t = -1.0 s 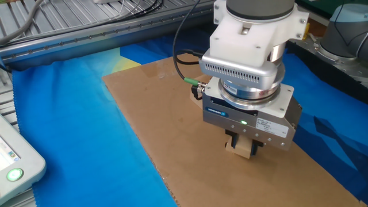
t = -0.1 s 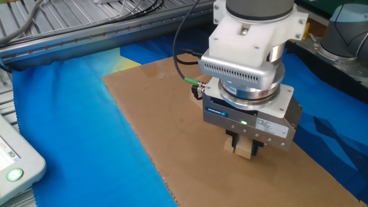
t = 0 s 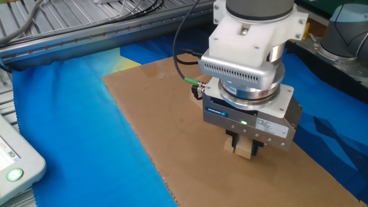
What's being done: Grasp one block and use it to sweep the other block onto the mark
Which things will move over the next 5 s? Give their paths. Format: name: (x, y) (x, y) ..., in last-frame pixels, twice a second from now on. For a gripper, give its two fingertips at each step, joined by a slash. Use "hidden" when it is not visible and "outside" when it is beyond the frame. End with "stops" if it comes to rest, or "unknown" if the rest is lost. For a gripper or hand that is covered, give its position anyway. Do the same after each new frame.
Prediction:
large wooden block: (244, 148) (237, 157) (226, 156) (227, 151) (227, 147) (230, 152) (235, 179) (219, 192) (208, 198) (198, 197) (189, 196)
gripper: (235, 148)/(254, 155) (227, 156)/(247, 165) (216, 156)/(236, 164) (217, 150)/(237, 158) (217, 147)/(237, 155) (219, 151)/(240, 159) (224, 177)/(244, 188) (209, 188)/(228, 202) (199, 192)/(216, 206) (189, 191)/(204, 206) (181, 190)/(194, 206)

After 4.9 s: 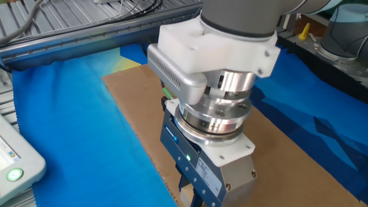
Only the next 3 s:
gripper: (182, 190)/(195, 206) (180, 189)/(193, 206) (179, 187)/(192, 205) (175, 186)/(194, 206) (173, 182)/(202, 206) (166, 148)/(191, 170) (160, 113)/(181, 132)

